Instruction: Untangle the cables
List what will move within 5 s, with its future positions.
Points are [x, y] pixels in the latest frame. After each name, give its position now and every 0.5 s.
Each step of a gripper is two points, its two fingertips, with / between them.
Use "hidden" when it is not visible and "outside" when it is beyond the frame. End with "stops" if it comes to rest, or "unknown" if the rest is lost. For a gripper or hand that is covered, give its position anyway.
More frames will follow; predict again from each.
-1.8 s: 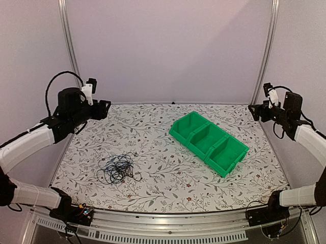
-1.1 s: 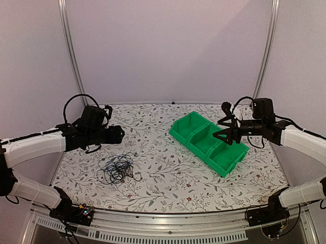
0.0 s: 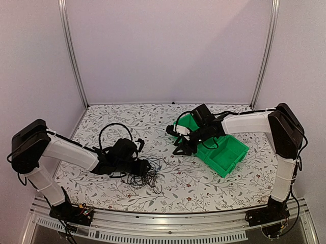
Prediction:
short black cable: [147, 171] [147, 171] [147, 171] [150, 167] [169, 124] [198, 72] [197, 87] [192, 103] [186, 121] [184, 129] [184, 130]
robot's left gripper: [140, 165]/[151, 167] [140, 160]/[151, 162] [138, 156]/[150, 158] [150, 150]/[162, 155] [164, 156]/[168, 158] [164, 159]/[170, 160] [167, 157]/[177, 161] [170, 155]/[182, 161] [166, 154]/[179, 160] [159, 157]/[172, 162] [154, 156]/[167, 160]
robot's right gripper: [173, 154]/[175, 146] [170, 166]/[170, 157] [168, 164]/[168, 163] [166, 144]/[166, 144] [174, 96]/[174, 96] [218, 37]/[218, 37] [213, 56]/[214, 56] [205, 73]/[206, 73] [202, 107]/[202, 107] [198, 119]/[198, 119] [190, 119]/[190, 119]

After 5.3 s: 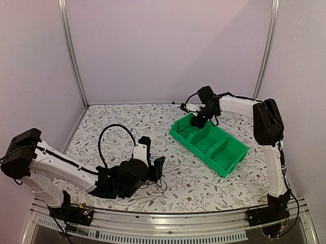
long black cable: [152, 178] [152, 178] [150, 177] [149, 177] [149, 177] [148, 177] [149, 175] [155, 167] [175, 128] [195, 89] [197, 70]
light blue cable: [152, 167] [152, 167] [149, 166] [144, 166] [143, 166] [142, 166] [144, 167] [149, 168] [154, 166] [158, 164] [153, 166]
robot's left gripper: [150, 155]/[164, 158] [141, 161]/[155, 163] [124, 174]/[135, 173] [117, 170]/[128, 168] [119, 173]/[130, 171] [120, 173]/[131, 172] [131, 166]/[143, 168] [154, 159]/[165, 165] [163, 168]/[170, 171] [164, 167]/[170, 168] [161, 168]/[167, 169]
robot's right gripper: [191, 125]/[192, 124] [198, 114]/[202, 109] [177, 178]/[177, 172] [168, 190]/[167, 183] [162, 192]/[162, 185] [159, 187]/[159, 185] [165, 175]/[165, 174] [163, 167]/[163, 166] [170, 83]/[170, 83] [202, 24]/[202, 24] [215, 7]/[215, 7]

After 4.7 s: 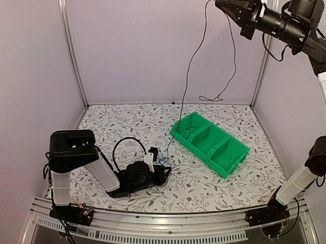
long black cable: [205, 71] [190, 69] [207, 65] [218, 70] [244, 73] [244, 68] [218, 83] [203, 106] [200, 95] [200, 80] [191, 92]
light blue cable: [160, 164] [147, 167] [138, 167] [134, 167] [129, 170] [127, 172] stops
dark blue cable: [148, 176] [134, 179] [125, 181] [120, 182] [116, 183] [113, 184] stops
robot's left gripper: [164, 167]/[170, 168] [149, 169]/[155, 169] [135, 170]/[142, 168] [133, 170]/[141, 167] [120, 173]/[130, 170] [128, 168]/[139, 167] [130, 168]/[142, 168] [129, 169]/[141, 168] [130, 167]/[143, 167] [128, 161]/[142, 161] [129, 163]/[143, 163]
robot's right gripper: [216, 3]/[217, 3] [221, 5]/[221, 5] outside outside outside [256, 3]/[256, 3] [221, 40]/[221, 40] [202, 88]/[202, 87] [200, 63]/[201, 63] [204, 23]/[205, 23] [198, 54]/[198, 54]

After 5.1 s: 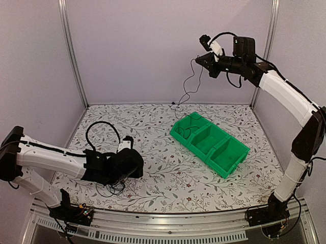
long black cable: [188, 97] [189, 110] [192, 101] [196, 99] [203, 99] [199, 107] [195, 118] [192, 125] [190, 127] [191, 129] [192, 129]
robot's left gripper: [129, 163]/[143, 164] [130, 164]/[143, 165] [130, 164]/[144, 165] [131, 165]/[145, 165] [133, 165]/[146, 166] [133, 167]/[147, 168] [133, 167]/[147, 168] [131, 170]/[144, 171] [133, 169]/[147, 170] [139, 156]/[153, 157] [138, 153]/[153, 153]
robot's right gripper: [197, 61]/[197, 61] [197, 82]/[197, 82] [203, 63]/[203, 63] [208, 60]/[208, 60] [211, 59]/[211, 59] [209, 73]/[210, 72] [203, 95]/[203, 94] [195, 116]/[195, 116] [191, 118]/[191, 118] [192, 127]/[194, 125] [196, 108]/[199, 103]

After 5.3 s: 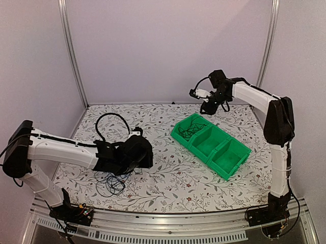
short black cable: [187, 133] [189, 133] [190, 134] [193, 135] stops
green three-compartment bin: [211, 146] [212, 145] [215, 143] [219, 140] stops
robot's left gripper: [138, 154]/[152, 155] [137, 156]/[151, 156] [137, 157]/[151, 156] [139, 158]/[153, 158] [140, 159]/[154, 158] [142, 160]/[156, 160] [144, 160]/[158, 160] [146, 162]/[160, 162] stops
robot's right gripper: [201, 113]/[204, 108] [200, 119]/[203, 114] [200, 118]/[201, 116] [200, 118]/[201, 115] [197, 116]/[197, 116] [195, 104]/[195, 104] [196, 114]/[196, 114] [200, 100]/[200, 100] [200, 112]/[200, 112] [202, 114]/[202, 113] [202, 126]/[203, 126]

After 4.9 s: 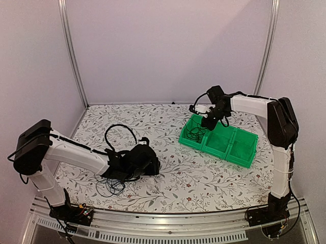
light blue cable: [127, 172] [127, 172] [127, 172] [127, 172] [129, 171] [138, 156] [160, 122] [194, 132] [183, 149] [209, 144] [210, 134]
robot's left gripper: [146, 164]/[159, 164] [147, 163]/[160, 163] [159, 143]/[172, 143] [133, 166]/[145, 168] [142, 169]/[149, 169] [162, 136]/[162, 136] [166, 103]/[167, 103] [188, 122]/[188, 123] [203, 132]/[203, 133] [201, 132]/[205, 134] [165, 151]/[172, 155]
robot's right gripper: [202, 126]/[203, 126] [203, 127]/[206, 122] [210, 122]/[214, 117] [214, 119]/[217, 114] [213, 120]/[215, 115] [213, 120]/[215, 115] [213, 118]/[214, 111] [209, 118]/[209, 109] [205, 129]/[203, 118] [204, 125]/[203, 125] [219, 111]/[219, 111]

